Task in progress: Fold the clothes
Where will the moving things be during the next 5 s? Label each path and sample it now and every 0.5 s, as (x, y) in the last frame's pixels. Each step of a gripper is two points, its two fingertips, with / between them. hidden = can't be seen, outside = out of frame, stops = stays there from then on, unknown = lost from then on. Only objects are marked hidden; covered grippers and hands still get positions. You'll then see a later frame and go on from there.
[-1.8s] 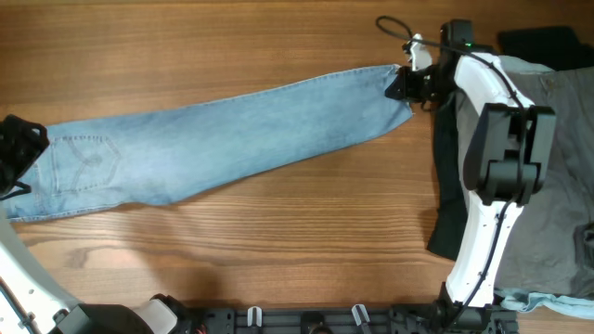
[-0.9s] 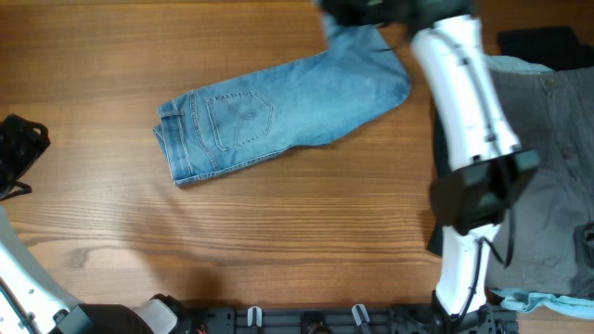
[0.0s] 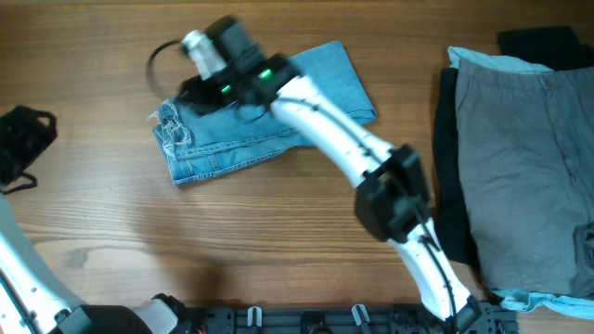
blue denim jeans: (265, 113) (265, 113) (265, 114) (267, 115) (262, 108) (247, 93) (242, 87) (245, 88) (250, 86) (264, 82) (235, 81)
robot's left gripper: (29, 141)/(54, 116) (165, 121)/(169, 119) (140, 145)/(171, 120) (167, 149)/(190, 131) (178, 157)/(179, 157) (156, 82)/(158, 81) (238, 70)/(261, 61) (176, 54)/(213, 32) (168, 81)/(186, 71) (229, 107)/(261, 101) (188, 105)/(189, 103)
robot's right gripper: (184, 98)/(205, 87) (370, 42)/(370, 42) (263, 124)/(265, 124) (264, 124)/(266, 124) (273, 129)/(273, 129) (288, 92)/(288, 92) (314, 85)/(314, 85) (289, 70)/(292, 69) (279, 109)/(279, 109) (302, 92)/(304, 92) (309, 72)/(311, 72)

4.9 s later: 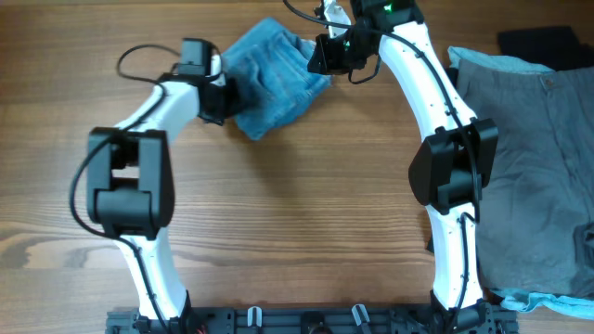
blue denim jeans: (274, 79) (128, 86) (118, 78) (122, 75) stops
robot's left gripper: (239, 105)/(241, 105) (90, 133)/(90, 131) (80, 122)/(103, 88) outside/(48, 181) outside/(91, 273) (93, 332)/(153, 290) outside/(158, 294) outside/(158, 294) outside/(158, 294) (61, 294)/(134, 265) (154, 163)/(201, 167)
robot's right gripper: (309, 69)/(310, 69) (310, 73)/(311, 73) (324, 53)/(328, 52) (400, 11)/outside (421, 70)/(493, 37) (460, 68)/(555, 13) (401, 190)/(459, 156) (382, 192)/(429, 165) stops

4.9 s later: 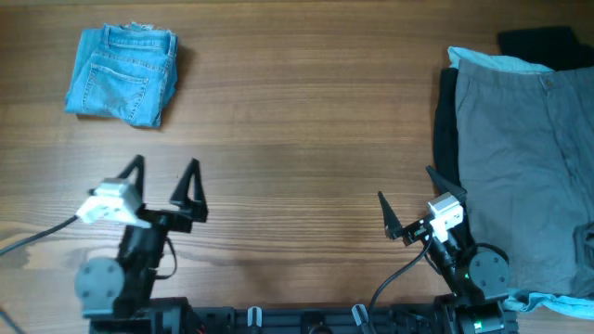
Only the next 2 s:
robot's left gripper: (139, 155)/(191, 159) (166, 178)/(208, 177) stops

